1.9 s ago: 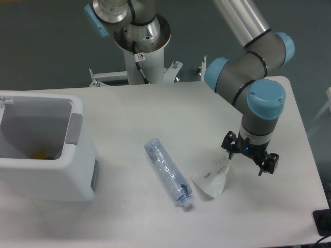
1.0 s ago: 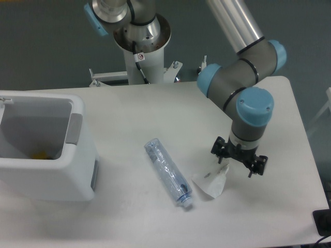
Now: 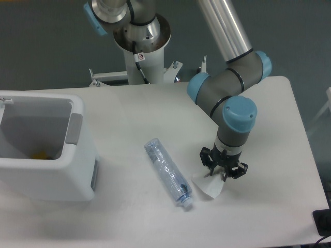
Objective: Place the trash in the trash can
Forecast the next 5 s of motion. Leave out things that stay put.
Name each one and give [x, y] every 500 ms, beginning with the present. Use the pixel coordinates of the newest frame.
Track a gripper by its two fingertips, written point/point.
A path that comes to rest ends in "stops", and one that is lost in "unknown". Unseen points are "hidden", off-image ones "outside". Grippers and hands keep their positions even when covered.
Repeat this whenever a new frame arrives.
white paper wrapper: [212, 181] [197, 183] [182, 186] [130, 170] [59, 147] [41, 145] [45, 154] stops
gripper: [222, 178]/[213, 175] [220, 179]/[220, 179] [206, 178]/[206, 178] [142, 162]/[142, 162] [68, 130]/[67, 130] [57, 135]/[19, 111] [115, 153]/[76, 134] [182, 181]/[147, 171] [198, 185]/[168, 184] [191, 187]/[163, 192] [189, 186]/[162, 192]

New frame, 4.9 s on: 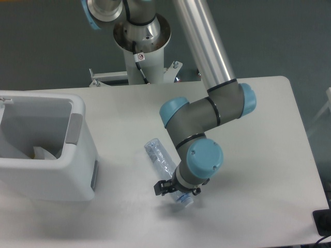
clear plastic bottle: [169, 173] [168, 173] [168, 174] [161, 177] [137, 185] [95, 157] [63, 140] [44, 142] [29, 144] [30, 142] [30, 141]
gripper: [191, 186]/[164, 192] [187, 186]/[160, 192] [177, 189]/[167, 191] [175, 192]/[164, 194] [145, 210]/[130, 208] [106, 193]/[88, 184] [38, 144]/[21, 130] [9, 144]/outside [42, 154]/[6, 121] [174, 195]/[140, 175] [243, 197]/[210, 189]

